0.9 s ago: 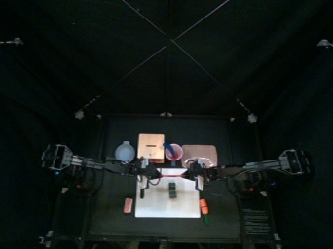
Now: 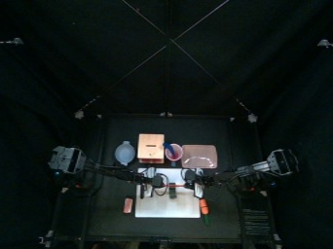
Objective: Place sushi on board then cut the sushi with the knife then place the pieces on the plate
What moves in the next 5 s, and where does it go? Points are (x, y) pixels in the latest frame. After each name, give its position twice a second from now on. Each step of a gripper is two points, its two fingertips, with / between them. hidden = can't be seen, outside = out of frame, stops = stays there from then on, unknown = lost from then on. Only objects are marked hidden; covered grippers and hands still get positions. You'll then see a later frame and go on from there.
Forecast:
dark green sushi piece: (172, 186) (172, 185) (172, 185) (172, 185) (172, 184) (172, 182) (172, 180) stops

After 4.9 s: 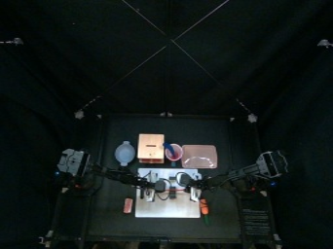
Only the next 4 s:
red knife: (176, 190) (176, 189) (176, 188) (176, 190) (176, 193) (176, 194) (176, 195) (175, 197) (175, 198)
robot's left gripper: (162, 190)/(161, 194) (162, 190)/(161, 195) (162, 188)/(161, 192) (163, 187)/(162, 191) (163, 193)/(161, 198) (162, 194)/(161, 199) (162, 194)/(161, 199) (161, 196)/(160, 201) (161, 198)/(160, 202)
robot's right gripper: (191, 189)/(191, 188) (191, 189)/(191, 188) (191, 187)/(191, 186) (189, 186)/(189, 185) (189, 190)/(190, 189) (189, 192)/(189, 191) (190, 193)/(190, 192) (190, 198)/(190, 196) (189, 198)/(189, 197)

